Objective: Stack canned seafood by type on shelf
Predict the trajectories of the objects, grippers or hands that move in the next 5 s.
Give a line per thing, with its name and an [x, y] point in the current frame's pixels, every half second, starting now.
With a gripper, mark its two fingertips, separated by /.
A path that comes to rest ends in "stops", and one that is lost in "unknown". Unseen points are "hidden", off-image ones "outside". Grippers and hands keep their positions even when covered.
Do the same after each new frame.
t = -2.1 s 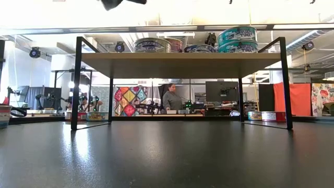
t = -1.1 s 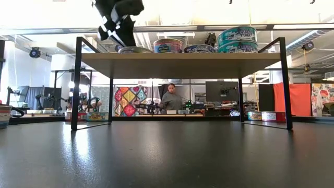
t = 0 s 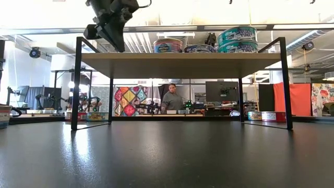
left gripper: [123, 52]/[120, 51] [127, 56]/[123, 55] [131, 60]/[127, 59] [131, 60]/[127, 59] [124, 55]/[121, 54] [122, 51]/[119, 51] [131, 57]/[127, 55] [127, 50]/[124, 49] [132, 22]/[129, 22] outside outside

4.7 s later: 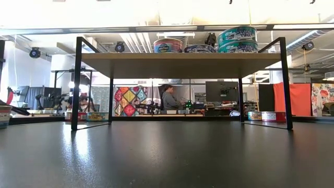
green tuna can: hidden hidden hidden hidden hidden [275, 134] [264, 134] [254, 134] [243, 134] [233, 134] [217, 134]
left gripper: outside outside outside outside outside outside outside [55, 129]/[58, 123] [97, 142]/[94, 127] [139, 154]/[130, 131] [183, 159]/[162, 133]
right gripper: outside outside outside outside outside [316, 72]/[310, 69] [316, 99]/[308, 96] [317, 127]/[306, 124] [305, 129]/[291, 126] [292, 131]/[277, 127] [275, 134]/[262, 129]

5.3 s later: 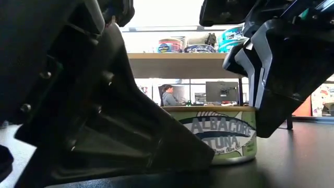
green tuna can: [205, 135] [215, 135] [216, 121] [193, 61] [151, 34] [109, 6] [121, 27] [131, 44] [133, 48] [132, 48] [135, 51]
left gripper: [211, 158]/[180, 133] [228, 157]/[193, 133] [236, 135]/[198, 121] [213, 70]/[178, 72] [169, 40]/[143, 41] [124, 10]/[107, 9] [127, 28]/[112, 29] [130, 42]/[116, 46] [131, 47]/[117, 51] [130, 49]/[116, 52] [134, 54]/[120, 56]
right gripper: [262, 136]/[253, 131] [275, 137]/[263, 132] [275, 126]/[264, 121] [261, 80]/[254, 78] outside outside outside [151, 6]/[149, 6] [133, 32]/[135, 32] [131, 41]/[133, 42] [128, 45]/[131, 46]

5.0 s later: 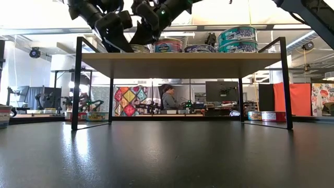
left gripper: [134, 54]/[120, 56] [130, 54]/[118, 56] [125, 47]/[121, 53] [120, 12]/[115, 11] [102, 8]/[98, 8] outside outside outside outside outside outside
right gripper: [128, 45]/[131, 46] [130, 46]/[133, 47] [131, 46]/[135, 47] [127, 47]/[130, 48] [126, 27]/[129, 27] outside outside outside outside outside outside

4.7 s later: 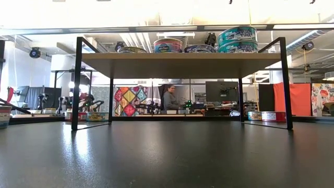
blue and pink salmon can: hidden hidden hidden hidden hidden hidden [6, 123] [13, 124] [21, 126] [27, 127] [27, 127]

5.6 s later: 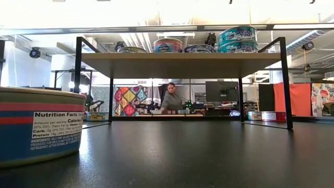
blue and pink salmon can: [27, 127] [27, 127] [27, 127] [29, 127] [38, 127] [43, 127] [46, 128] [53, 130] [55, 111] [52, 81] hidden
left gripper: outside outside outside [0, 126]/[25, 119] [0, 127]/[30, 120] [0, 128]/[39, 121] [0, 130]/[56, 122] [0, 135]/[76, 126] [0, 117]/[82, 114] [0, 86]/[81, 94] outside
right gripper: outside outside outside [86, 103]/[134, 104] [85, 77]/[142, 93] [70, 75]/[138, 93] [61, 116]/[131, 114] [79, 157]/[141, 132] [78, 150]/[147, 125] [76, 123]/[149, 109] outside

